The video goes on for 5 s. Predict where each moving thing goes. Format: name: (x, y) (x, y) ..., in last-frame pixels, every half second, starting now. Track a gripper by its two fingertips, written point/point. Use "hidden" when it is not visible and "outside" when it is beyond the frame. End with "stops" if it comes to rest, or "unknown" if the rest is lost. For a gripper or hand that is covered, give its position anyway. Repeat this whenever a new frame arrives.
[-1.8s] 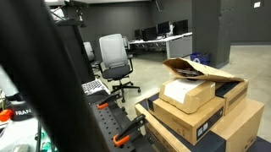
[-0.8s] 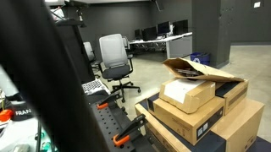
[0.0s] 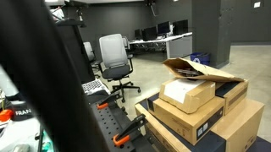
gripper: (178, 1)/(160, 14) (176, 3)/(158, 17) (172, 5)/(152, 19) (162, 7)/(141, 21) (171, 18)/(150, 30) (179, 22)/(158, 33) (179, 27)/(158, 37) (179, 27)/(158, 37) (170, 40)/(150, 48) (167, 46)/(148, 53) (167, 50)/(148, 57)

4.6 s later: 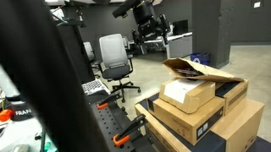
gripper: (166, 47)/(147, 54) (168, 50)/(149, 57) (174, 47)/(153, 57) (174, 49)/(154, 60) (175, 49)/(155, 61) (175, 50)/(155, 61) (175, 50)/(154, 61) (176, 48)/(156, 61) (176, 49)/(156, 63) stops

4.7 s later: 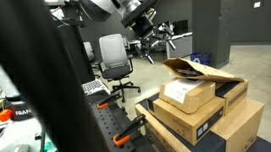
gripper: (175, 50)/(156, 63) (175, 50)/(156, 63) (177, 47)/(159, 62) (181, 44)/(163, 60) (179, 48)/(163, 64) (177, 52)/(163, 66) (174, 53)/(161, 66) (174, 55)/(162, 68) (174, 55)/(161, 68) (174, 54)/(162, 67) (176, 52)/(164, 66)

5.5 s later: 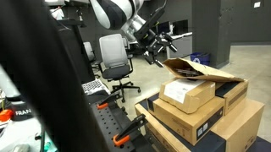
gripper: (176, 52)/(164, 66) (175, 53)/(165, 67) (174, 53)/(165, 68) (173, 58)/(163, 73) (174, 58)/(165, 73) (175, 56)/(167, 72) (175, 59)/(167, 74) (177, 60)/(169, 75) (177, 60)/(169, 75) stops

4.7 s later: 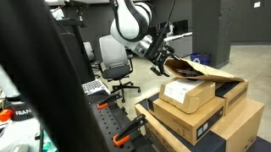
gripper: (178, 61)/(170, 76) (178, 63)/(172, 75) (178, 63)/(171, 76) (178, 64)/(171, 77) (178, 65)/(171, 77) (177, 67)/(173, 75) (177, 66)/(172, 75) (176, 64)/(169, 76) stops

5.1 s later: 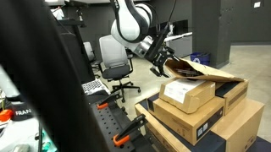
gripper: (178, 62)/(170, 76) (178, 62)/(170, 76) (177, 67)/(173, 74) (175, 71)/(175, 71) (177, 68)/(173, 75) (176, 70)/(174, 73) (177, 66)/(172, 76) stops

